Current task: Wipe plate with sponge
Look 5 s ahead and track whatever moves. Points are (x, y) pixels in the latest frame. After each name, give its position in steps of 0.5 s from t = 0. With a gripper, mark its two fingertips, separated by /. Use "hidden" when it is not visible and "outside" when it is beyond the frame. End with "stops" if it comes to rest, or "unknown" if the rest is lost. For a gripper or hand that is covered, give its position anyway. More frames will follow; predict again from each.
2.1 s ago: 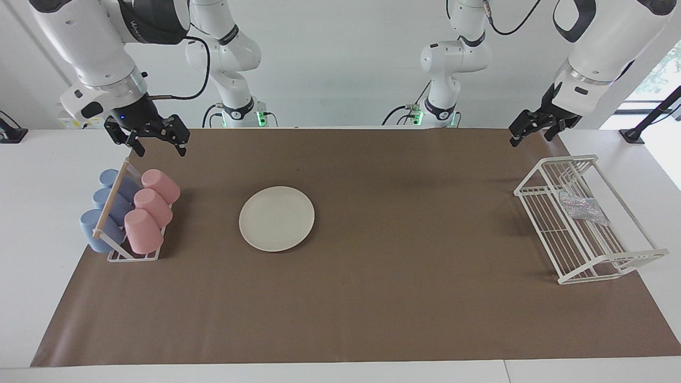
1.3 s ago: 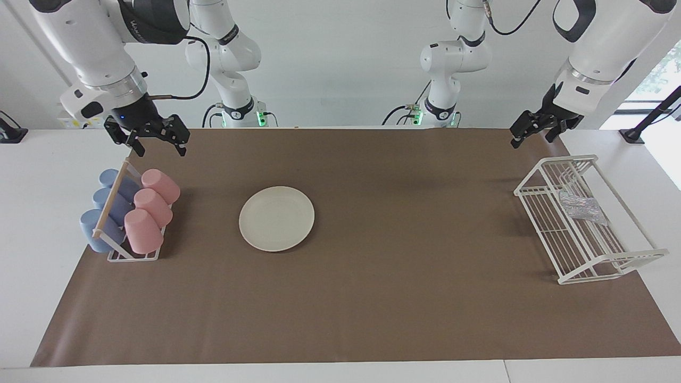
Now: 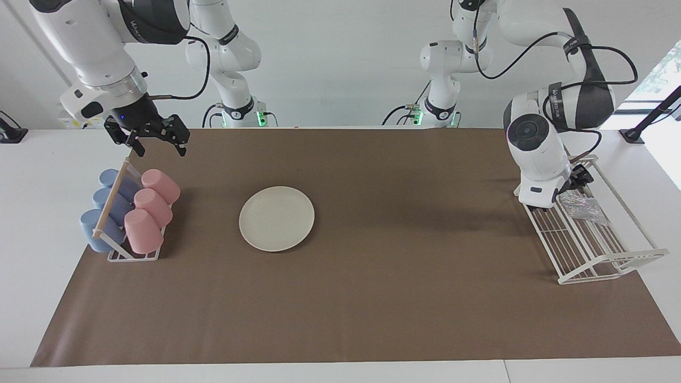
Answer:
silver mesh sponge: (582, 209) (583, 209) (584, 211) (587, 214) (586, 200) (555, 188) (500, 173) (444, 158) (384, 150) (360, 149) (356, 149)
robot's left gripper: (552, 215)/(587, 198) (554, 219)/(586, 203) (568, 215)/(577, 210) (575, 213)/(577, 212) (576, 198)/(578, 197) (522, 178)/(524, 177) (481, 160)/(482, 160) (423, 147)/(423, 147) (391, 142)/(391, 143) (365, 143)/(365, 144) (365, 143)/(365, 144)
robot's right gripper: (144, 154)/(182, 154) (144, 154)/(182, 154) (144, 154)/(182, 154) (144, 154)/(182, 154) (144, 154)/(182, 154) (143, 153)/(182, 153) (135, 150)/(171, 155) (144, 148)/(176, 158) (158, 147)/(185, 162) (187, 143)/(206, 163) (271, 126)/(284, 149)

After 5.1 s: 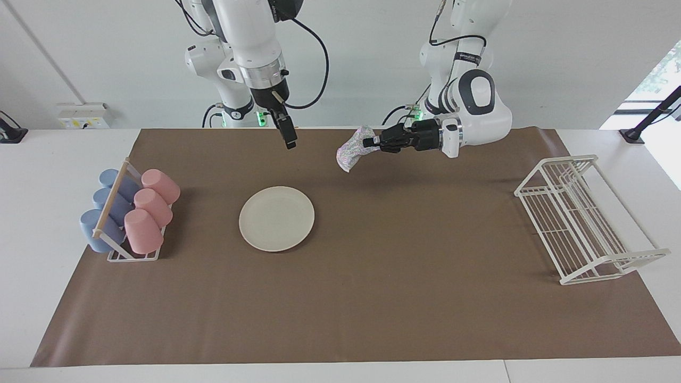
silver mesh sponge: (355, 149) (352, 148) (352, 148) (352, 146) (352, 146) (352, 146) (353, 146) (353, 146) (339, 162) (313, 194) (301, 210)
robot's left gripper: (365, 143)/(364, 144) (361, 141)/(361, 142) (361, 141)/(361, 142) (361, 141)/(361, 141) (361, 139)/(361, 140) (361, 139)/(361, 140) (361, 139)/(361, 140) (362, 136)/(361, 141) (368, 129)/(366, 144) (372, 135)/(371, 149) (401, 147)/(406, 159)
robot's right gripper: (281, 124)/(294, 146) (322, 119)/(336, 139) (326, 128)/(340, 148) (335, 135)/(348, 154) (341, 133)/(354, 152) (343, 138)/(353, 152) (350, 148)/(352, 151) (350, 149)/(351, 151) (339, 158)/(340, 159) (309, 199)/(310, 201) (296, 212)/(297, 214)

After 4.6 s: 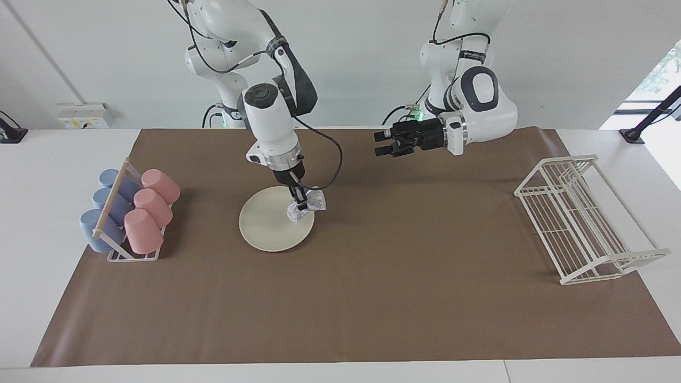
silver mesh sponge: (305, 205) (299, 211) (287, 215) (258, 225) (285, 218) (280, 221) (254, 227) (290, 216) (302, 212) (313, 202) (334, 190)
robot's left gripper: (378, 139)/(379, 153) (412, 149)/(418, 161) (430, 156)/(444, 164) (439, 162)/(459, 167) (448, 168)/(468, 172) (456, 170)/(476, 173) (457, 170)/(477, 173) (457, 170)/(477, 173) (457, 170)/(477, 173) (458, 170)/(478, 173) (444, 165)/(462, 170)
robot's right gripper: (299, 209)/(300, 211) (295, 211)/(296, 213) (285, 215)/(286, 217) (252, 226)/(253, 228) (293, 215)/(294, 216) (279, 220)/(280, 222) (248, 228)/(249, 230) (297, 213)/(298, 215) (296, 215)/(297, 217) (302, 205)/(303, 207) (338, 189)/(339, 191)

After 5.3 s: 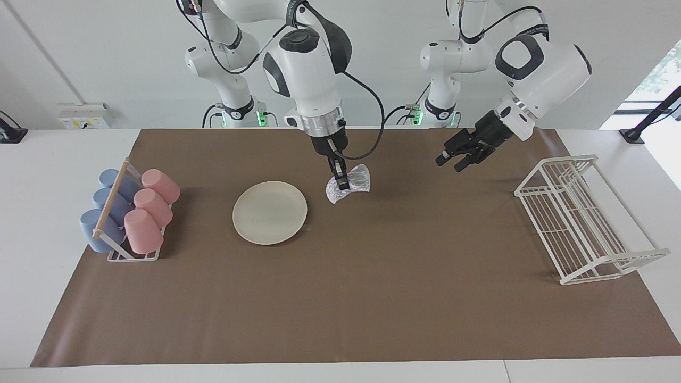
silver mesh sponge: (348, 183) (384, 169) (386, 169) (386, 170) (385, 170) (386, 170) (391, 172) (420, 179) (453, 184) (512, 176) (569, 181)
robot's left gripper: (427, 157)/(442, 166) (409, 155)/(419, 173) (402, 157)/(411, 177) (398, 161)/(403, 172) (398, 165)/(399, 166) (400, 165)/(400, 166) (405, 166)/(405, 167) (425, 172)/(425, 173) (462, 176)/(463, 176) (519, 166)/(520, 165) (575, 170)/(577, 169)
robot's right gripper: (360, 181)/(361, 184) (382, 171)/(383, 173) (382, 172)/(383, 174) (382, 173)/(382, 175) (381, 173)/(382, 176) (381, 172)/(385, 182) (349, 173)/(361, 194) (276, 164)/(301, 179) (202, 161)/(237, 169) (183, 148)/(222, 149) (161, 149)/(200, 150)

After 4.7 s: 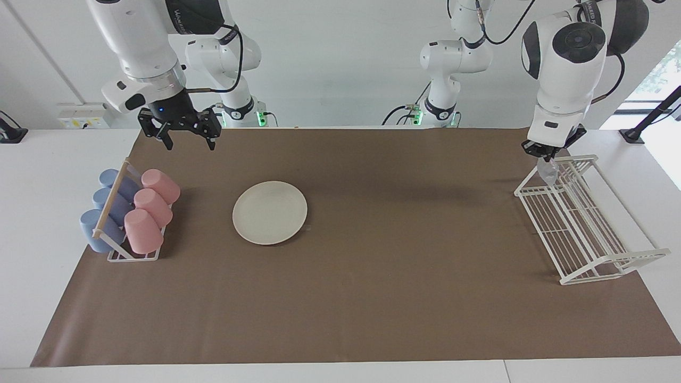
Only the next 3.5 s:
silver mesh sponge: (548, 170) (584, 188) (598, 202) (594, 208) (587, 210) stops
robot's left gripper: (547, 158)/(549, 158) (585, 184)/(587, 183) (589, 199)/(590, 198) (583, 203)/(585, 202) (565, 212)/(581, 203) (550, 217)/(582, 198) (532, 212)/(561, 193) (529, 163)/(559, 149)
robot's right gripper: (173, 147)/(212, 148) (154, 150)/(192, 151) (150, 154)/(187, 155) (138, 154)/(176, 155) stops

